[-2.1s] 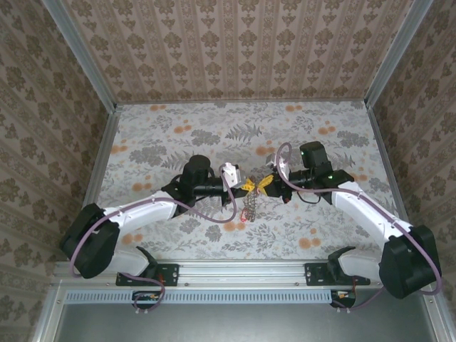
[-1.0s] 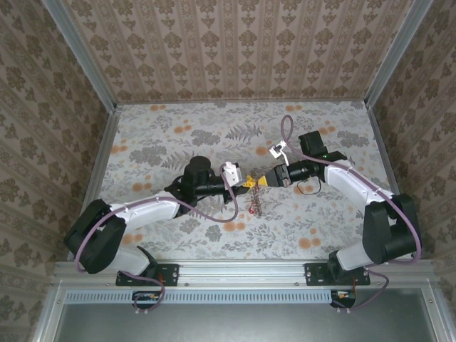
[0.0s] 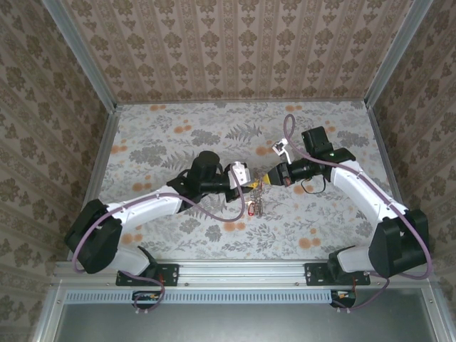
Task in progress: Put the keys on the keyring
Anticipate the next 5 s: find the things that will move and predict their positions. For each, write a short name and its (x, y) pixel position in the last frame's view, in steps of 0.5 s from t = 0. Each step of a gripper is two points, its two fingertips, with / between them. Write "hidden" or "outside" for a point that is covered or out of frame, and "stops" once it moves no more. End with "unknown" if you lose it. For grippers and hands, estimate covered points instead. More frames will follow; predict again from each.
key with red tag: (261, 185) (266, 194) (266, 193) (266, 193) (266, 194) (266, 194) (266, 194) (266, 194) (266, 194) (266, 193) (263, 191)
robot's right gripper: (264, 180)/(264, 180) (280, 172)/(285, 170) (279, 178)/(284, 174) (270, 192)/(272, 186) (265, 193)/(267, 187) (267, 188)/(269, 182) (268, 188)/(269, 180) (265, 189)/(266, 182) (264, 187)/(264, 185) (263, 186)/(263, 186) (261, 184)/(261, 183)

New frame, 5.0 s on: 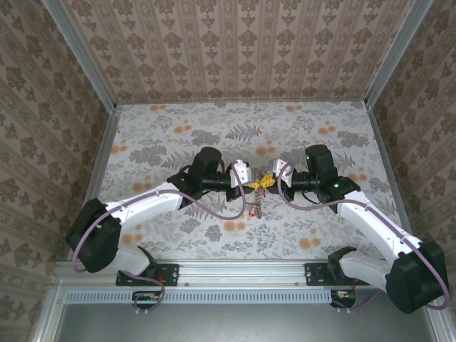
large metal keyring disc: (259, 195) (258, 194) (236, 184) (219, 186) (228, 197) (239, 201) (254, 204) (254, 207) stops
key with red-and-white tag: (252, 211) (252, 211) (242, 197) (222, 197) (228, 202) (235, 202) (249, 204) stops
key with red tag: (263, 191) (261, 190) (240, 176) (221, 180) (232, 189) (255, 194) (279, 202) (279, 205) stops
robot's left gripper: (259, 185)/(259, 185) (256, 182)/(256, 182) (233, 172)/(233, 172) (214, 175)/(214, 175) (229, 186)/(229, 186) (253, 191)/(253, 191) (271, 200)/(271, 200) (269, 196)/(269, 199) (235, 168)/(238, 175) (148, 157)/(174, 163) (145, 165)/(169, 168)
robot's right gripper: (261, 184)/(261, 183) (260, 186)/(261, 180) (257, 182)/(261, 171) (260, 179)/(265, 168) (262, 180)/(267, 170) (274, 175)/(282, 169) (302, 169)/(312, 170) (307, 167)/(318, 167) (311, 158)/(331, 157) (305, 162)/(324, 160) (305, 159)/(330, 159)

